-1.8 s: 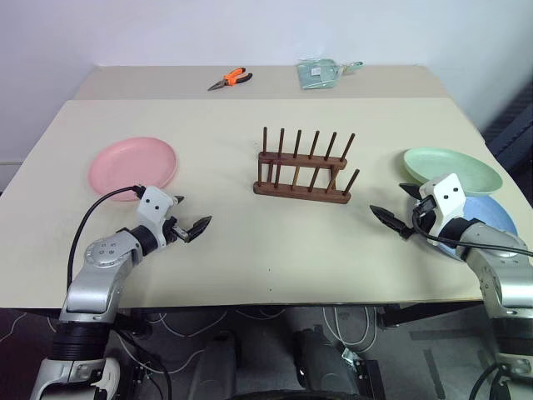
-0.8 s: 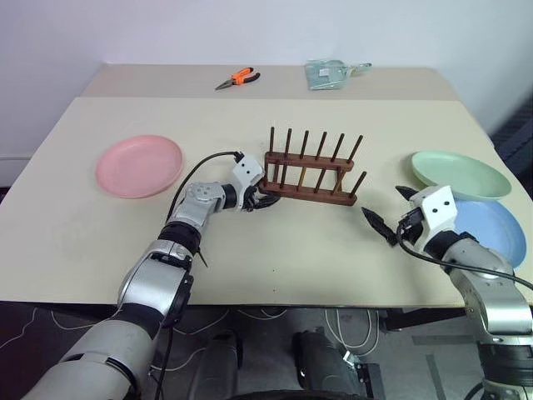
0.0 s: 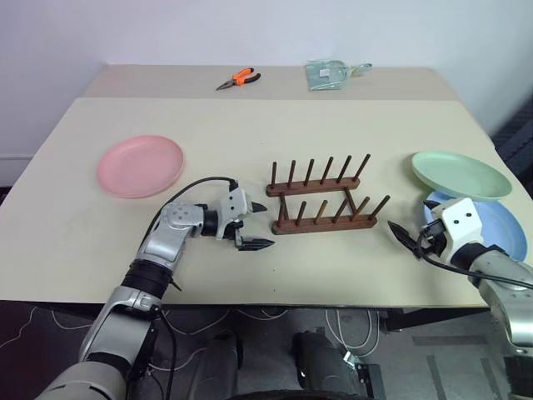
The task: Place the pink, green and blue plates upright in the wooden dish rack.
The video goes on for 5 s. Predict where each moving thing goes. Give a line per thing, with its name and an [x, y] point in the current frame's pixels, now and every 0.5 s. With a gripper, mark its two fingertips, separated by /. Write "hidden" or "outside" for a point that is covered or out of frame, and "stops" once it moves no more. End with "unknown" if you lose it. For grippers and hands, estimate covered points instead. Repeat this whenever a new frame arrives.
wooden dish rack: [322, 200] [322, 197] [320, 184] [319, 178] stops
pink plate: [141, 167] [141, 167] [141, 169] [137, 169] [139, 167] [151, 153] [215, 114] [309, 87] [363, 83] [397, 92] [387, 123]
left gripper: [268, 209]/[276, 242] [280, 221]/[288, 242] [283, 211]/[292, 227] [215, 151]/[240, 171] [162, 169]/[175, 179] [130, 172]/[134, 175] [172, 125]/[176, 127] [244, 91]/[249, 93] [233, 141]/[245, 152] [239, 177]/[255, 196] [246, 182]/[261, 202]
right gripper: [422, 202]/[387, 221] [383, 214]/[363, 224] [361, 207]/[350, 211] [357, 206]/[333, 229] [350, 200]/[327, 225] [356, 177]/[330, 206] [351, 147]/[333, 156] [310, 150]/[315, 124] [365, 122]/[357, 113] [401, 108]/[385, 110] [402, 119]/[378, 125]

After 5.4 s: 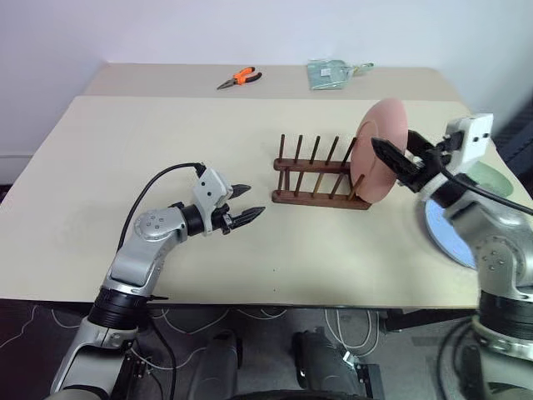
green plate: [463, 177] [481, 129] [503, 69] [490, 34] [362, 95] [343, 132] [334, 148] stops
blue plate: [476, 233] [474, 229] [470, 226] [468, 224] [473, 227] [474, 228] [475, 228] [470, 225] [485, 137] [411, 24] [298, 92]
left gripper: [252, 187]/[266, 208] [248, 184]/[263, 204] [244, 181]/[260, 200] [240, 179]/[256, 197] [233, 183]/[249, 199] [234, 184]/[250, 201] [240, 188]/[255, 205] [250, 190]/[264, 209] [253, 190]/[267, 208] [249, 187]/[264, 205] [244, 186]/[260, 203]
right gripper: [402, 129]/[371, 138] [443, 108]/[422, 119] [485, 73]/[470, 79] [489, 56]/[478, 59] [367, 113]/[354, 114] [362, 130]/[347, 134] [428, 108]/[399, 123] [452, 210]/[426, 222] [468, 155]/[455, 158] [421, 28]/[404, 26] [309, 64]/[297, 63]

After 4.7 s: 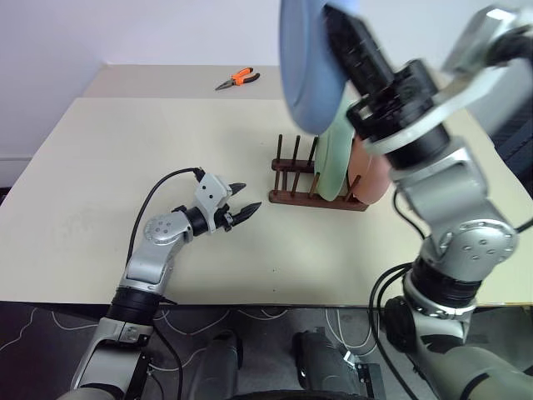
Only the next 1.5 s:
blue plate: [316, 43] [286, 124] [288, 146] [296, 146]
right gripper: [340, 8]/[325, 5] [288, 102]/[278, 101] [293, 92]/[277, 82] [505, 0]/[433, 12]

